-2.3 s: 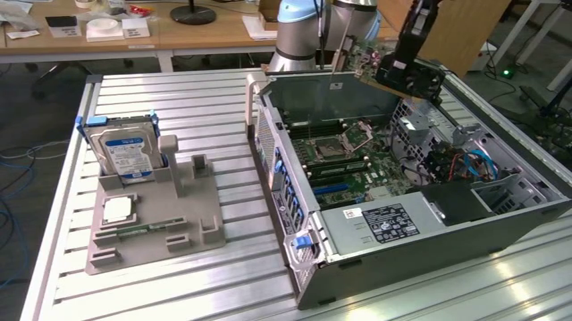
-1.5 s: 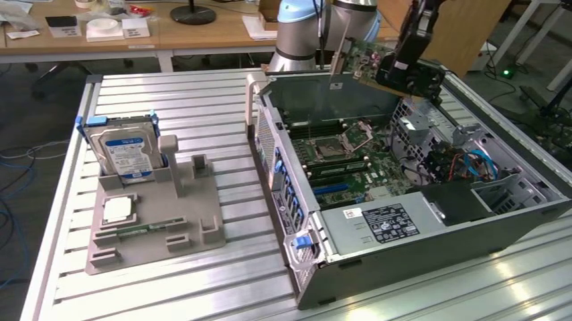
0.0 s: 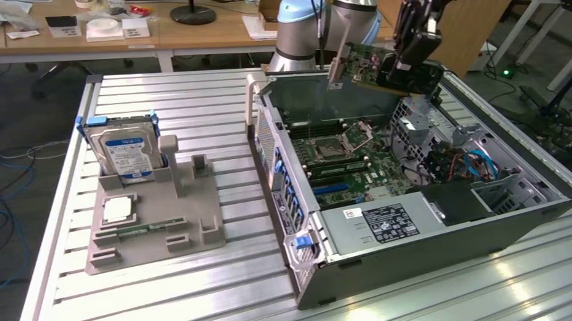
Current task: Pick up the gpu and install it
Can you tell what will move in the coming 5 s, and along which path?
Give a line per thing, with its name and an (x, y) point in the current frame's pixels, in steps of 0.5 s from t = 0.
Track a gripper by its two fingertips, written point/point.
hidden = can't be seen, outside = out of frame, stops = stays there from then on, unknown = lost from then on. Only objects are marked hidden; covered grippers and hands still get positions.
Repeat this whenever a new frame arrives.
graphics card: (388, 70) (388, 71) (388, 72) (388, 72) (388, 73) (387, 76) (386, 82) (384, 88) (383, 94) (382, 99) (380, 104)
gripper: (391, 76)/(393, 83) (391, 76)/(393, 83) (390, 76)/(393, 83) (390, 77)/(394, 84) (390, 78)/(395, 85) (392, 80)/(397, 87) (391, 87)/(395, 94) (389, 92)/(394, 99) (388, 98)/(392, 105) (385, 102)/(390, 109) (383, 106)/(388, 114)

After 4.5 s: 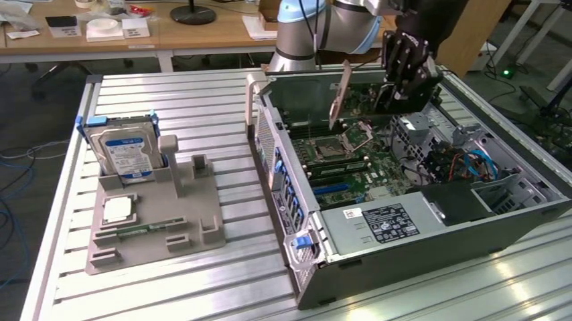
graphics card: (382, 99) (380, 104) (377, 109) (374, 114) (369, 119) (365, 123) (361, 128) (357, 133) (355, 137) (353, 141) (351, 144)
gripper: (385, 102)/(390, 109) (383, 106)/(388, 114) (381, 111)/(386, 118) (376, 115)/(381, 122) (373, 119)/(378, 127) (368, 124)/(372, 131) (363, 128)/(368, 136) (359, 132)/(363, 140) (358, 135)/(362, 143) (356, 139)/(360, 147) (356, 142)/(360, 150)

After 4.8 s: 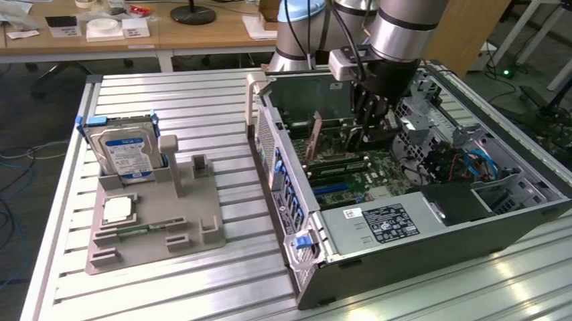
graphics card: (351, 143) (350, 146) (348, 149) (346, 152) (344, 156) (342, 160) (340, 165) (338, 169) (336, 172) stops
gripper: (356, 141)/(360, 149) (355, 144)/(359, 151) (353, 147)/(357, 154) (350, 150)/(354, 158) (349, 154)/(353, 162) (347, 158)/(351, 166) (344, 162)/(348, 170) (342, 166)/(346, 174) (339, 170)/(343, 178) stops

